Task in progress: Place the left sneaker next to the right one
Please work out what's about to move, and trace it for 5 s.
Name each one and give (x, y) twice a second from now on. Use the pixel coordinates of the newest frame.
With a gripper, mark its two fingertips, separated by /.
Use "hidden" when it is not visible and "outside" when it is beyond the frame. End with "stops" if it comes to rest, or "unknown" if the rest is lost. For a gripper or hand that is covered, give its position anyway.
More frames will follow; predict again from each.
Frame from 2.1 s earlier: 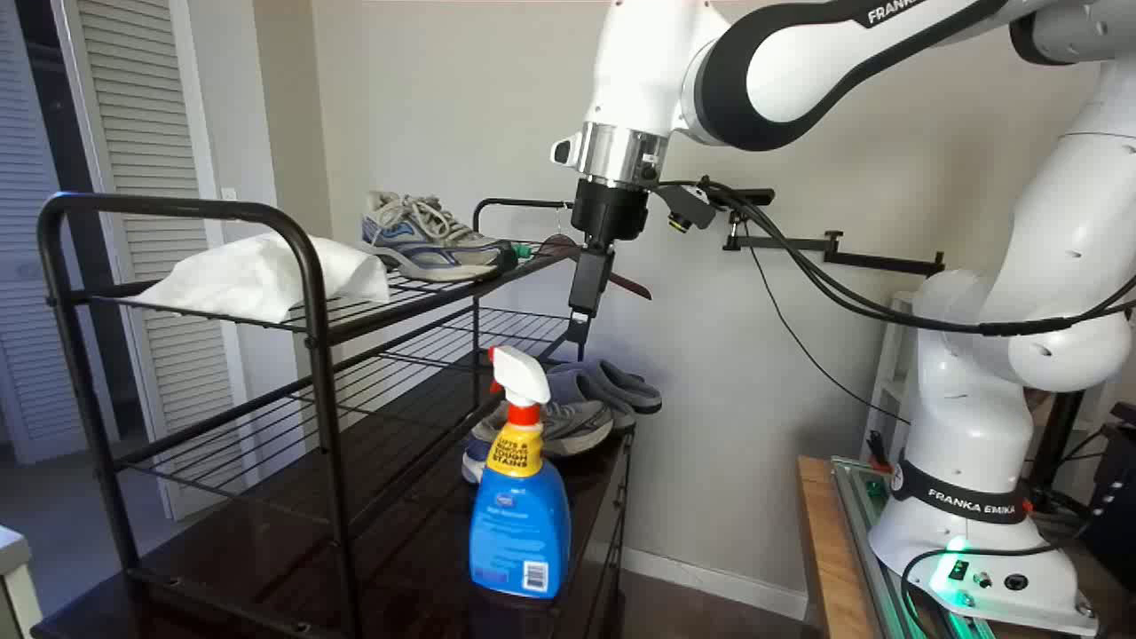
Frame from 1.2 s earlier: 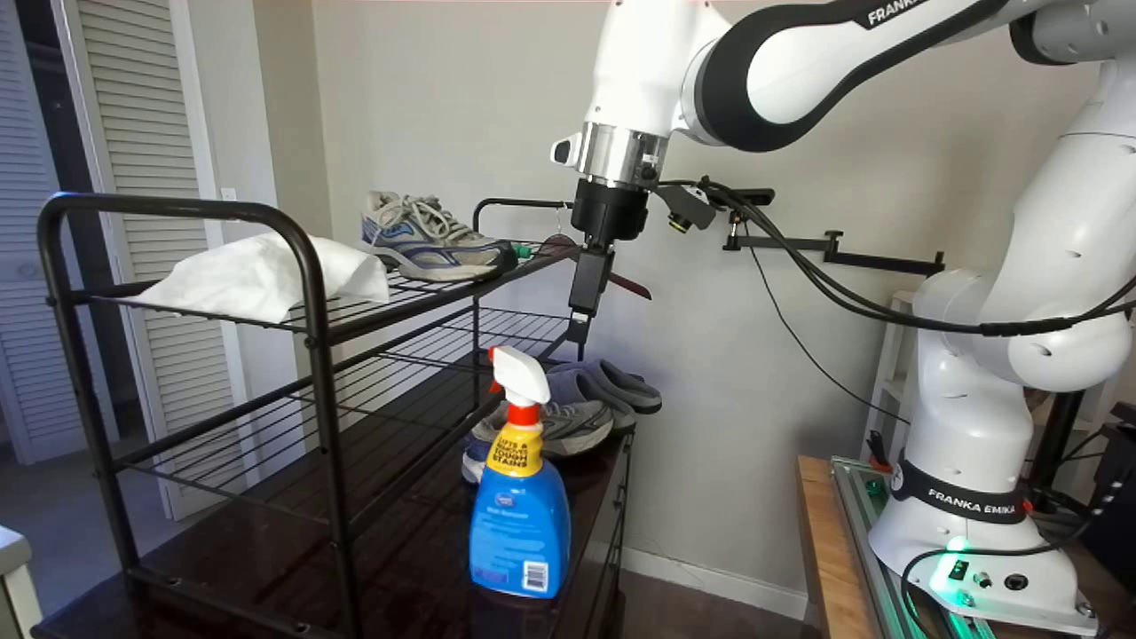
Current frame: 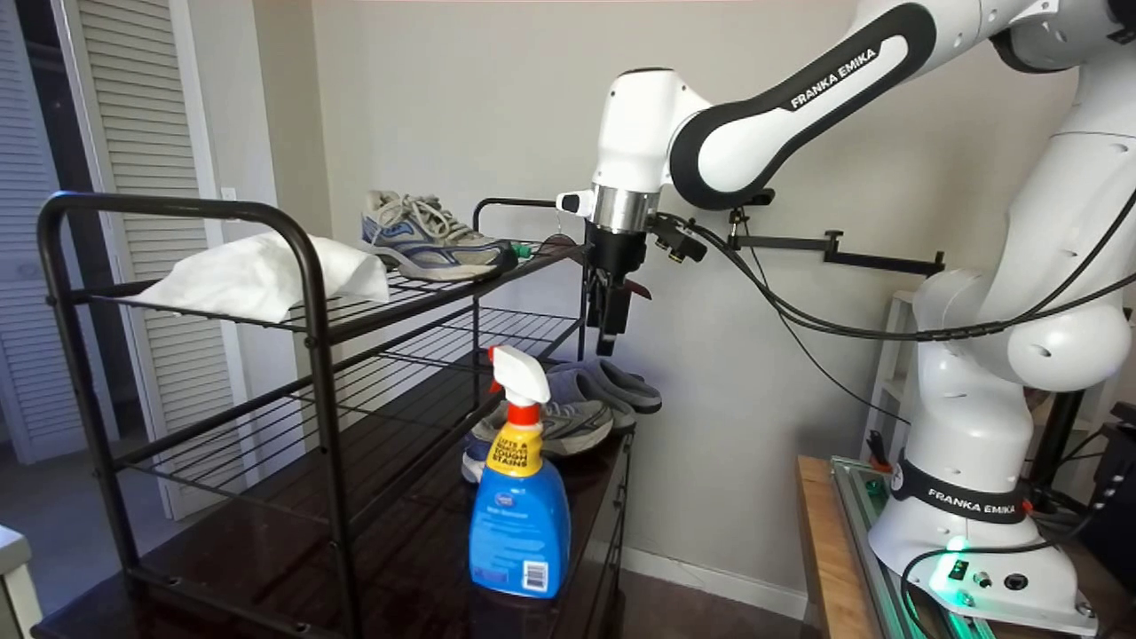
gripper: (592, 327)/(601, 353) (600, 354)/(622, 376) (597, 368)/(625, 387) (610, 377)/(641, 394) (610, 387)/(633, 406) (603, 388)/(627, 407) (589, 397)/(611, 416) (580, 410)/(602, 429) (592, 421)/(618, 435) (589, 421)/(609, 437) (586, 422)/(601, 440)

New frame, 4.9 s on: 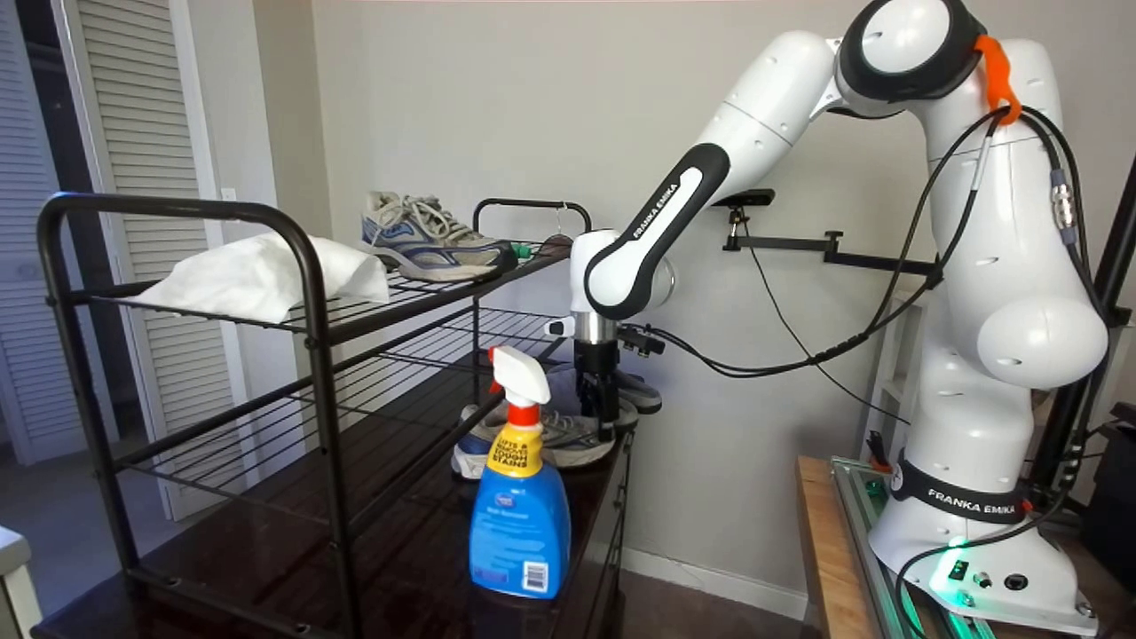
gripper: (587, 422)/(604, 440) (581, 415)/(585, 436) (579, 419)/(592, 442) (573, 417)/(588, 440) (573, 419)/(586, 443) (572, 423)/(582, 443) (572, 423)/(583, 442) (607, 414)/(628, 426) (611, 411)/(635, 421) (602, 408)/(631, 419) (587, 403)/(615, 421)

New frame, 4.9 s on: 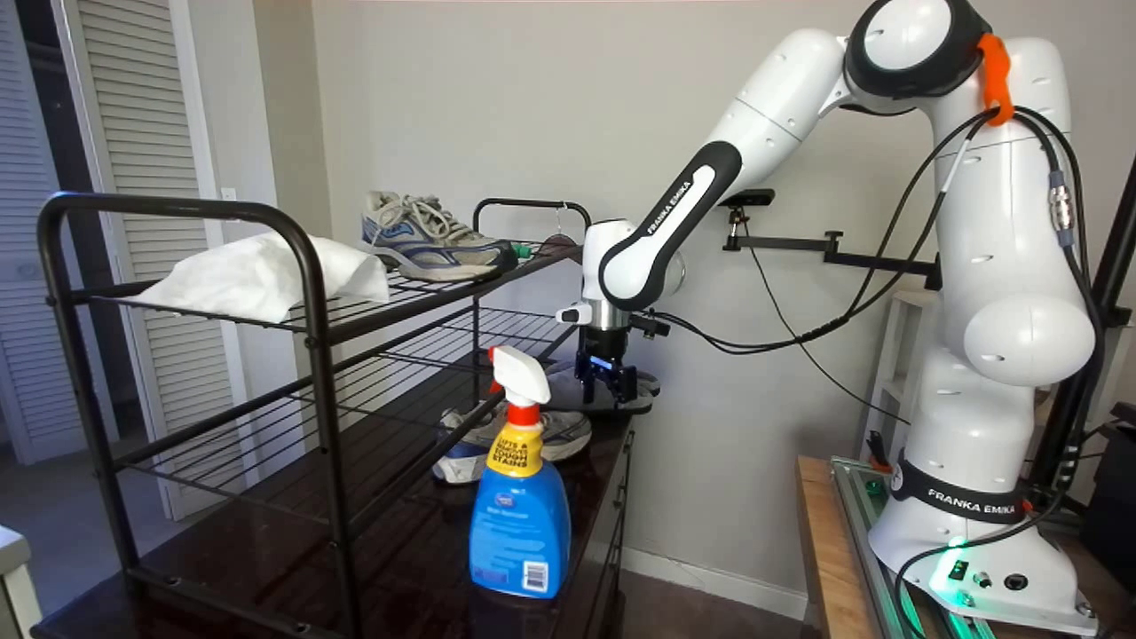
gripper: (589, 403)/(617, 419) (585, 407)/(611, 427) (582, 406)/(614, 424) (574, 405)/(603, 425) (565, 404)/(594, 424) (541, 407)/(572, 427) (532, 422)/(564, 442) (521, 425)/(547, 450) (526, 437)/(558, 457) (532, 428)/(565, 447) (538, 428)/(571, 445)

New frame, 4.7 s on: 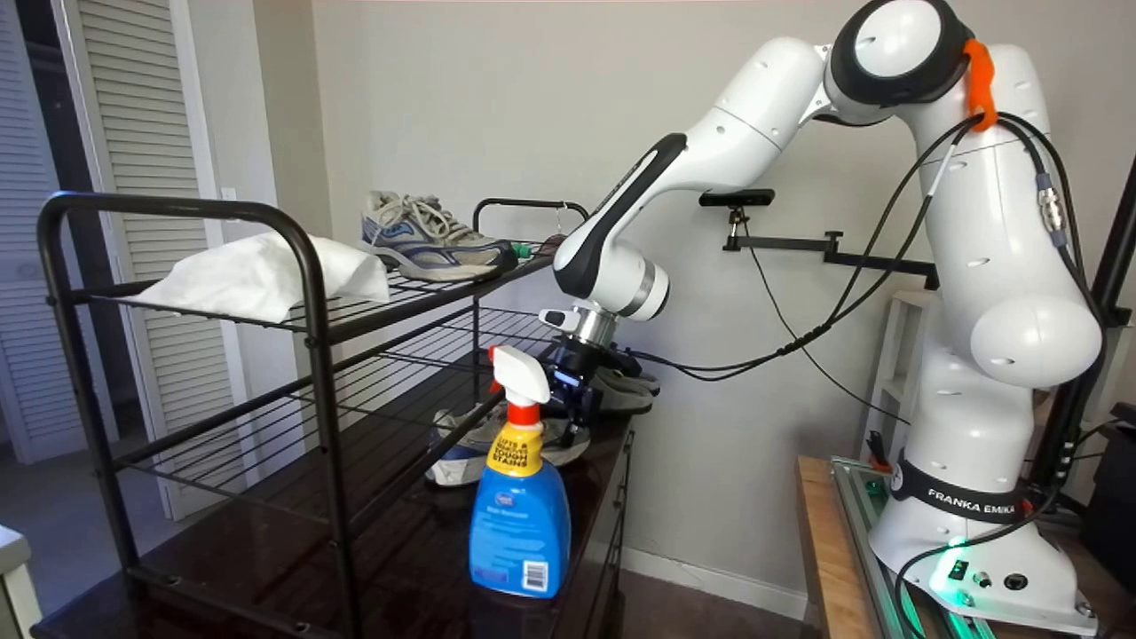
gripper: (532, 427)/(565, 446) (551, 428)/(586, 443) (564, 422)/(596, 440) (565, 407)/(590, 430) (554, 412)/(576, 436) (556, 415)/(565, 438) (552, 419)/(561, 440) (545, 410)/(552, 431) (528, 403)/(533, 422) (522, 412)/(526, 430) (520, 416)/(522, 428)

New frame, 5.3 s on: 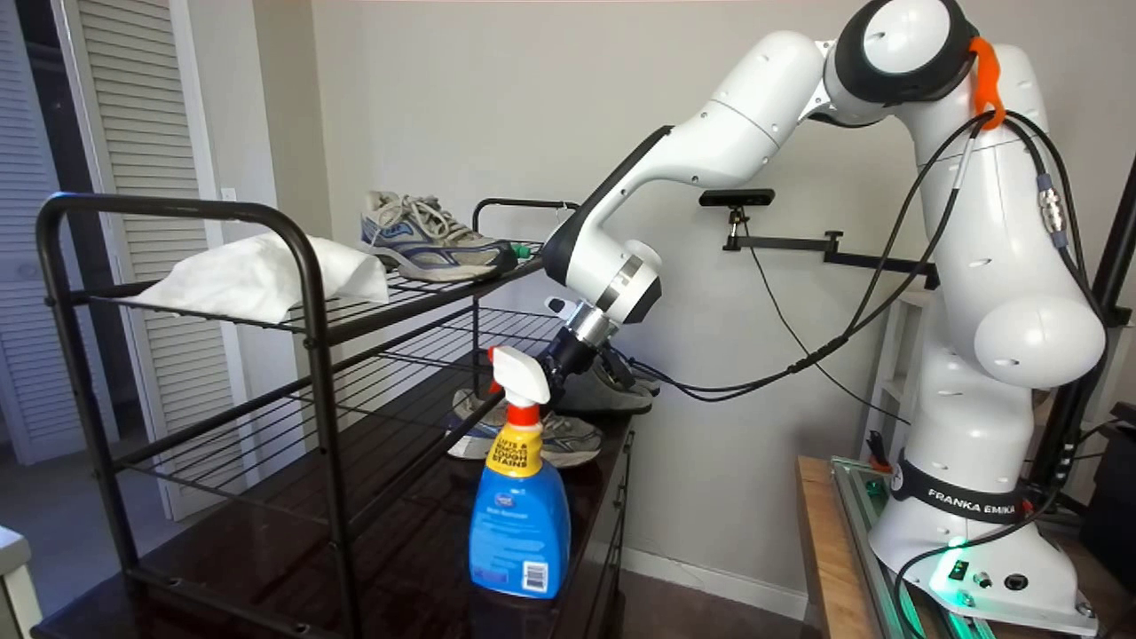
grey and blue sneaker: (518, 433) (542, 436) (580, 439) stops
gripper: (520, 417)/(521, 426) (534, 421)/(540, 428) (583, 425)/(597, 429) (587, 424)/(602, 428) (587, 403)/(602, 407) (590, 399)/(606, 403) (588, 393)/(621, 399) (579, 403)/(609, 413) (582, 415)/(612, 425) (570, 420)/(599, 431) (562, 424)/(582, 434)

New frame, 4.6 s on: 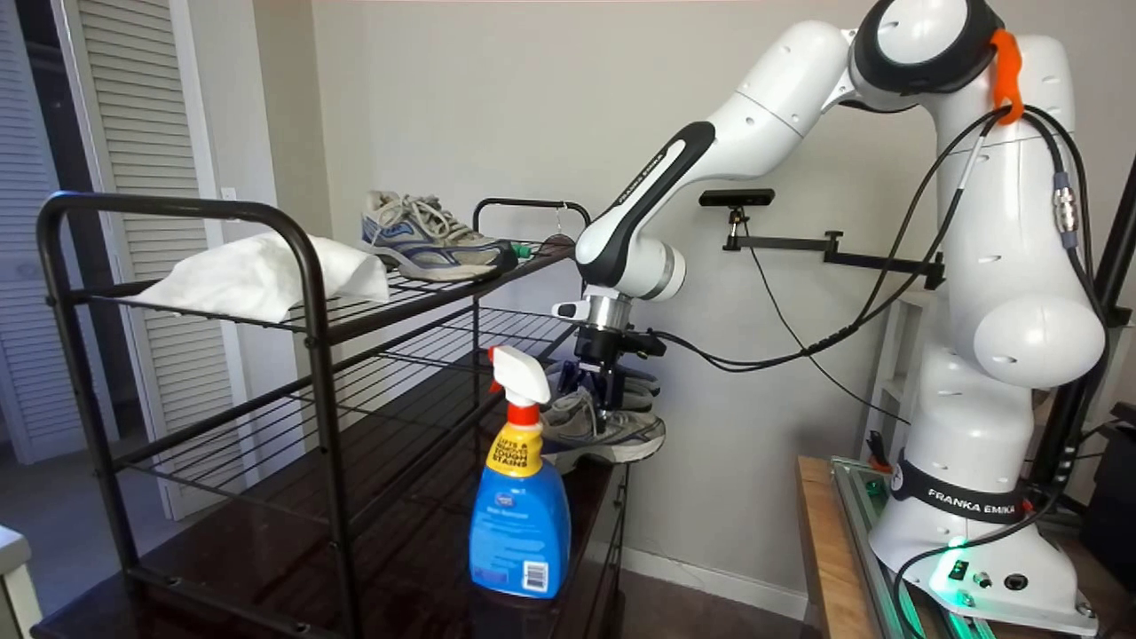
grey and blue sneaker: (586, 435) (584, 434) (583, 432) (587, 430) (610, 420) (629, 399) (642, 373) (646, 358) (651, 336) (653, 297) (650, 266)
gripper: (568, 421)/(596, 433) (561, 423)/(580, 434) (561, 424)/(577, 433) (570, 425)/(589, 432) (593, 414)/(619, 418) (615, 394)/(644, 396) (623, 366)/(655, 370) (628, 347)/(660, 353) (632, 333)/(665, 339) (639, 287)/(672, 294) (633, 243)/(666, 252)

